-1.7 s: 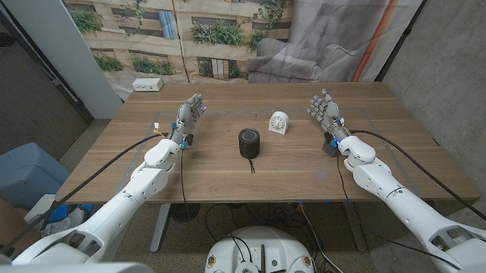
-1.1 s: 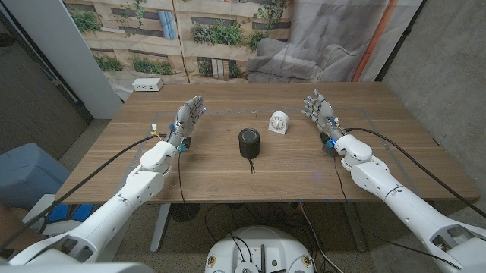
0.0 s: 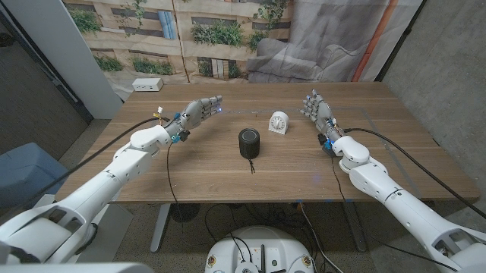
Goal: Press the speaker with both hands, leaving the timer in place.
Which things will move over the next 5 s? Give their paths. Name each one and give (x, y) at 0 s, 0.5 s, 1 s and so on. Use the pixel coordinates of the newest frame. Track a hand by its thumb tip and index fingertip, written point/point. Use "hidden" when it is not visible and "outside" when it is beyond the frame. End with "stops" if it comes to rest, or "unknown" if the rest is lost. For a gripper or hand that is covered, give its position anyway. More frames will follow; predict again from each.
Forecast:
left robot hand: (214, 102)/(221, 97) (222, 104)/(230, 99) (227, 106)/(236, 101) (230, 112)/(239, 105) (230, 119)/(242, 108) (229, 126)/(246, 112) (228, 130)/(249, 115) (229, 134)/(251, 119) (233, 138)/(255, 124) (238, 142)/(261, 128) (243, 146)/(266, 131)
right robot hand: (314, 90)/(307, 96) (320, 89)/(314, 95) (324, 89)/(318, 94) (324, 91)/(319, 96) (322, 93)/(318, 98) (321, 94)/(317, 99) (321, 95)/(317, 100) (322, 96)/(318, 102) (323, 98)/(319, 103) (324, 100)/(321, 105) (325, 101)/(322, 106)

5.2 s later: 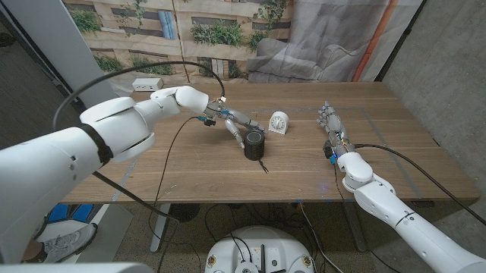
black cylindrical speaker: (254, 145) (254, 145) (255, 146) (255, 146) (255, 146) (255, 146) (256, 143) (259, 137) (262, 132) (266, 128) (270, 126)
left robot hand: (244, 148)/(267, 133) (245, 150)/(269, 135) (245, 152)/(270, 136) (246, 153)/(269, 138) (248, 154)/(269, 139) (249, 156)/(266, 138) (251, 153)/(263, 133) (254, 147)/(264, 125) (258, 140)/(267, 119) (261, 133)/(270, 116) (266, 128)/(274, 115)

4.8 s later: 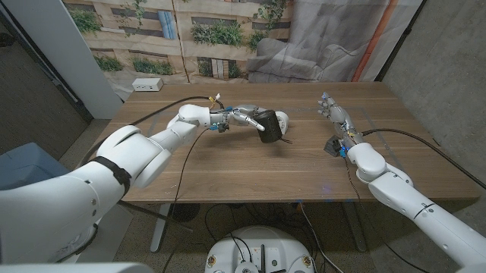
black cylindrical speaker: (268, 126) (273, 125) (277, 125) (277, 125) (272, 130) (270, 132) (270, 134) (269, 135) stops
left robot hand: (264, 129)/(272, 114) (269, 126)/(276, 115) (272, 124)/(279, 116) (270, 124)/(279, 118) (265, 129)/(274, 119) (263, 132)/(273, 121) (262, 133)/(272, 121) (261, 134)/(272, 122) stops
right robot hand: (325, 93)/(322, 97) (321, 96)/(318, 99) (318, 98)/(314, 101) (317, 99)/(312, 103) (308, 110)/(309, 104) (300, 118)/(303, 106) (292, 124)/(296, 109) (285, 130)/(289, 111) (281, 130)/(285, 111) (278, 131)/(280, 112) (273, 131)/(275, 111)

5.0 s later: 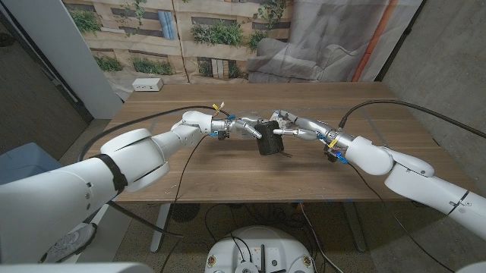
right robot hand: (273, 131)/(275, 111) (272, 131)/(274, 111) (270, 131)/(272, 111) (270, 131)/(272, 112) (269, 132)/(272, 114) (268, 133)/(271, 114) (268, 132)/(271, 112) (268, 130)/(270, 110) (268, 128)/(270, 108) (270, 124)/(271, 105) (274, 118)/(277, 99)

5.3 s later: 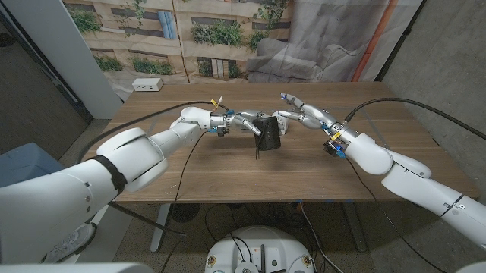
black cylindrical speaker: (267, 133) (264, 127) (261, 120) (260, 118) (259, 120) (258, 124) (258, 129) (258, 132) (258, 136) stops
left robot hand: (260, 134)/(271, 119) (257, 129)/(270, 113) (256, 122)/(267, 105) (257, 123)/(267, 104) (256, 127)/(266, 107) (256, 133)/(266, 112) (256, 139)/(266, 117) (257, 142)/(265, 120) (259, 145)/(264, 122) stops
right robot hand: (278, 113)/(281, 95) (284, 104)/(288, 89) (292, 96)/(296, 83) (298, 89)/(304, 78) (305, 85)/(310, 76) (311, 83)/(315, 77) (314, 84)/(318, 80) (318, 82)/(318, 82) (323, 80)/(319, 85) stops

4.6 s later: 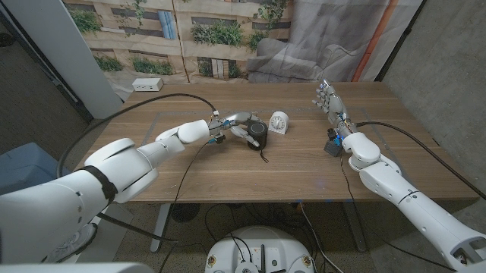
left robot hand: (258, 146)/(263, 123) (258, 146)/(262, 123) (258, 146)/(261, 123) (256, 146)/(261, 124) (255, 147)/(260, 125) (253, 149)/(260, 126) (249, 146)/(259, 124) (245, 141)/(256, 120) (240, 133)/(248, 115) (234, 122)/(238, 107) (227, 111)/(227, 100)

